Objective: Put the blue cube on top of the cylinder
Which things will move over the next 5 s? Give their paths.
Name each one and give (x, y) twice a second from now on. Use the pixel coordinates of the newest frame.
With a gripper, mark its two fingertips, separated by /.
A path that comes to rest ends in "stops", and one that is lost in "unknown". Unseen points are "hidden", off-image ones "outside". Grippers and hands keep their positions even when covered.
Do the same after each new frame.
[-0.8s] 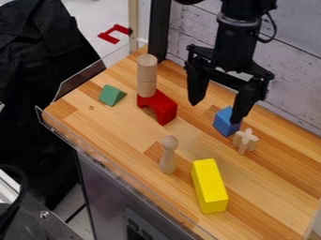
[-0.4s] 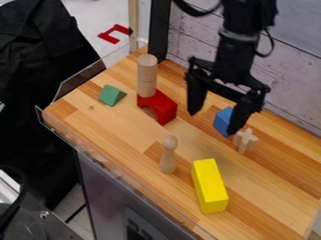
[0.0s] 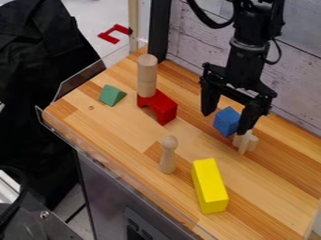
blue cube: (228, 121) (228, 121) (228, 121) (228, 121) (226, 121) (224, 120) (214, 125) (190, 92) (171, 63) (161, 45) (148, 43)
black robot gripper: (206, 115)/(240, 134) (213, 117)/(247, 135) (213, 115)/(246, 132) (214, 112)/(247, 129) (210, 113)/(241, 127) (207, 117)/(233, 127) (201, 122)/(223, 132) (175, 91)/(199, 98) (156, 64)/(182, 68) (146, 47)/(172, 50) (131, 45)/(159, 47)

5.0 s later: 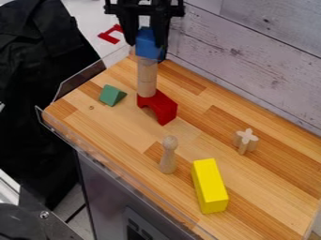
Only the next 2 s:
blue cube: (148, 43) (148, 48) (149, 53) stops
black robot gripper: (131, 45)/(159, 47) (132, 49)/(159, 51) (127, 51)/(167, 53) (141, 39)/(184, 47) (149, 32)/(195, 44)

